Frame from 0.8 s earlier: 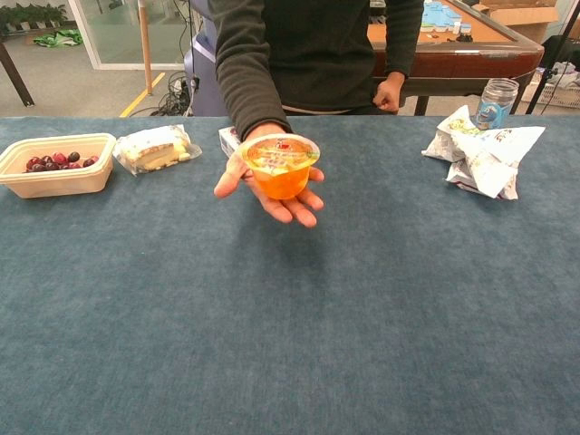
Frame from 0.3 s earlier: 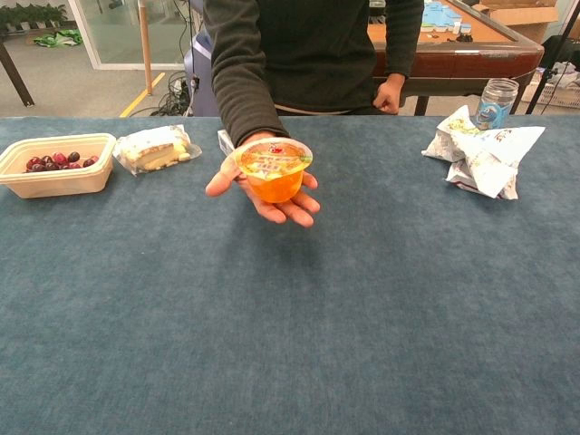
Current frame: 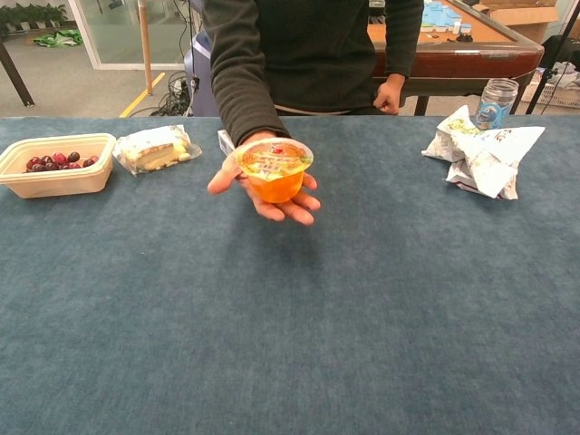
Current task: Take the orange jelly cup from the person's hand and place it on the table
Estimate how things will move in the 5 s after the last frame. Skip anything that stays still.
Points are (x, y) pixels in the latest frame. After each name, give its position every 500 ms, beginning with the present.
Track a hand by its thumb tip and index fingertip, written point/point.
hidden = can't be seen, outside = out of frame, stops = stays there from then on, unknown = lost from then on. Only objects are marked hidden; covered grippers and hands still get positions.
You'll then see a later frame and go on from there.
orange jelly cup: (275, 169) (278, 168) (279, 166) (279, 165) (278, 161) (294, 142) (384, 140) (411, 182) (414, 211) (409, 204) (409, 191)
human hand on the left: (210, 189)/(281, 218) (214, 186)/(284, 214) (212, 182)/(282, 211) (212, 182)/(282, 209) (212, 180)/(282, 205) (213, 175)/(286, 193) stops
five-fingered robot hand: outside (499, 198)/(427, 103) (357, 195)/(292, 114) (305, 189)/(254, 119) (270, 181)/(235, 132) (278, 158)/(254, 131) (372, 157)/(344, 132) (400, 199)/(373, 175) (404, 228)/(379, 206) (430, 196)/(383, 151) (578, 150)/(518, 78)

